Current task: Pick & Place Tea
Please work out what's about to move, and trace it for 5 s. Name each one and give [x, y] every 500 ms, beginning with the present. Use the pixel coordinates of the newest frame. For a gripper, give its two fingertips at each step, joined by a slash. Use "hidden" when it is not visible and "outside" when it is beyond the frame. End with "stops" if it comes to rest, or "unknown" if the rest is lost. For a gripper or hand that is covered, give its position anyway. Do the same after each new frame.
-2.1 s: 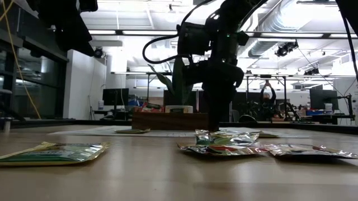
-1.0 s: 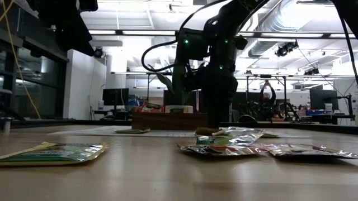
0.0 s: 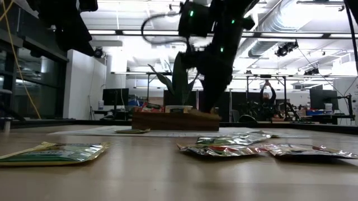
orange tea packet: [204, 116] [191, 96] [180, 80] [176, 89] [177, 104] [176, 104] [176, 104] [176, 104] [176, 104] [176, 115] [176, 116]
robot's right gripper: [205, 113]/[205, 113] [187, 81]/[187, 81] [181, 73]/[181, 73] [177, 87]/[177, 87] [178, 100]/[178, 100] [176, 99]/[176, 99] [176, 100]/[176, 100] [176, 100]/[176, 100] [176, 101]/[176, 101] [176, 102]/[177, 99] [173, 100]/[175, 94]

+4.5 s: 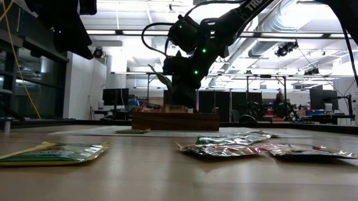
red and orange tea packet: [223, 150] [223, 150] [223, 150] [223, 150] [223, 150] [223, 150] [223, 150] [214, 149] [199, 148] [185, 147] [174, 144]
robot's left gripper: [92, 57]/[91, 44] [92, 57]/[91, 44] [92, 57]/[91, 43] [93, 56]/[92, 43] [95, 54]/[94, 39] [114, 60]/[114, 40] [127, 62]/[132, 28] [131, 81]/[148, 37] [138, 84]/[161, 38] [121, 123]/[147, 90] [127, 138]/[152, 114]
robot's right gripper: [176, 102]/[177, 99] [173, 100]/[175, 94] [170, 80]/[173, 75] [181, 54]/[185, 55] [206, 50]/[204, 57] [229, 45]/[228, 47] [247, 86]/[246, 86] [250, 121]/[250, 121] [249, 150]/[249, 150] [207, 147]/[207, 147] [194, 142]/[194, 142]

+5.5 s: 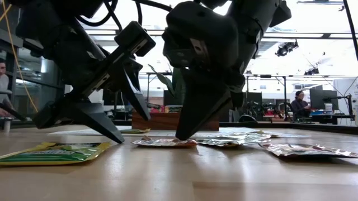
red and orange tea packet: [165, 142] [165, 142] [162, 143] [159, 143] [162, 142] [163, 138] [159, 131] [155, 124] [148, 89] [152, 75] [165, 84]
robot's left gripper: [124, 141]/[148, 120] [128, 145]/[152, 124] [127, 146]/[152, 125] [130, 145]/[155, 123] [137, 139]/[151, 127] [150, 147]/[150, 146] [149, 142]/[149, 142] [140, 116]/[140, 116] [144, 72]/[144, 72] [148, 64]/[148, 64] [159, 75]/[159, 75]
robot's right gripper: [181, 136]/[181, 136] [179, 135]/[179, 135] [186, 144]/[186, 144] [181, 148]/[181, 148] [181, 148]/[181, 148] [179, 148]/[179, 148] [177, 128]/[177, 128] [211, 54]/[211, 54] [263, 31]/[263, 31] [275, 41]/[275, 41] [271, 45]/[271, 45]

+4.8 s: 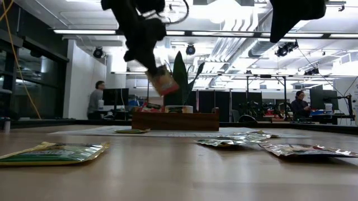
red and orange tea packet: [163, 80] [168, 89] [173, 98] [175, 102] [175, 103] [175, 113] stops
robot's left gripper: [155, 71]/[155, 71] [169, 78]/[169, 78] [169, 88]/[169, 88] [170, 93]/[170, 93] [171, 94]/[171, 94] [170, 92]/[171, 94] [164, 89]/[165, 91] [154, 70]/[156, 72] [134, 42]/[136, 43] [122, 36]/[124, 35] [117, 42]/[118, 31]
robot's right gripper: [275, 43]/[275, 43] [271, 45]/[271, 45] [271, 45]/[271, 45] [271, 45]/[271, 45] [271, 45]/[271, 45] [271, 44]/[271, 44] [271, 44]/[271, 44] [271, 44]/[271, 44] [276, 44]/[276, 44] [300, 22]/[300, 22] [336, 20]/[336, 20]

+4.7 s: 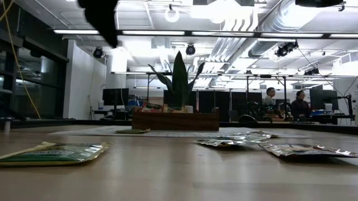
brown foil tea packet: [309, 151] [309, 151] [309, 151] [309, 151] [280, 153] [212, 154] [171, 149] [169, 146] stops
green and yellow tea packet: [51, 154] [51, 154] [51, 154] [51, 154] [51, 154] [51, 154] [51, 154] [51, 154] [51, 144] [52, 134] [52, 142]
green foil tea packet: [225, 142] [225, 142] [225, 142] [225, 142] [215, 142] [193, 141] [182, 139] stops
robot's left gripper: [116, 46]/[118, 43] [115, 25]/[117, 6] outside outside outside [73, 24]/[73, 4] [65, 91]/[68, 80] [104, 119]/[113, 109] [113, 131]/[123, 122] [120, 155]/[130, 144] [110, 160]/[119, 153]
robot's right gripper: [302, 4]/[302, 4] [349, 60]/[349, 60] [305, 105]/[305, 105] [307, 117]/[307, 117] [312, 152]/[312, 152] [225, 162]/[225, 162] [196, 154]/[196, 154] [192, 153]/[192, 153] [201, 156]/[201, 156] [199, 156]/[199, 156] [202, 157]/[202, 157]

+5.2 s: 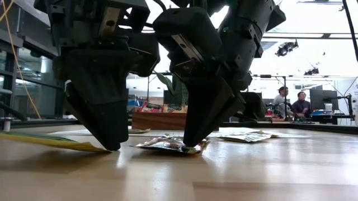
brown foil tea packet: [171, 145] [171, 145] [169, 145] [167, 146] [167, 146] [166, 144] [158, 143] [159, 143] [154, 142] [151, 140] [150, 138]
green and yellow tea packet: [50, 141] [46, 140] [46, 140] [53, 139] [57, 141] [59, 142] [68, 141] [74, 141] [71, 151] [74, 151] [77, 149]
robot's left gripper: [108, 161]/[116, 154] [94, 166]/[99, 160] [107, 163]/[112, 154] [115, 160]/[122, 153] [116, 164]/[121, 152] [117, 165]/[130, 151] [124, 163]/[143, 150] [129, 160]/[144, 151] [137, 156]/[137, 156] [131, 158]/[131, 158] [127, 132]/[127, 132]
robot's right gripper: [202, 157]/[202, 157] [202, 157]/[202, 157] [199, 156]/[199, 156] [196, 155]/[196, 155] [185, 150]/[185, 150] [173, 144]/[173, 144] [167, 140]/[167, 140] [163, 136]/[163, 136] [162, 134]/[162, 134] [165, 126]/[165, 126] [185, 57]/[185, 57]

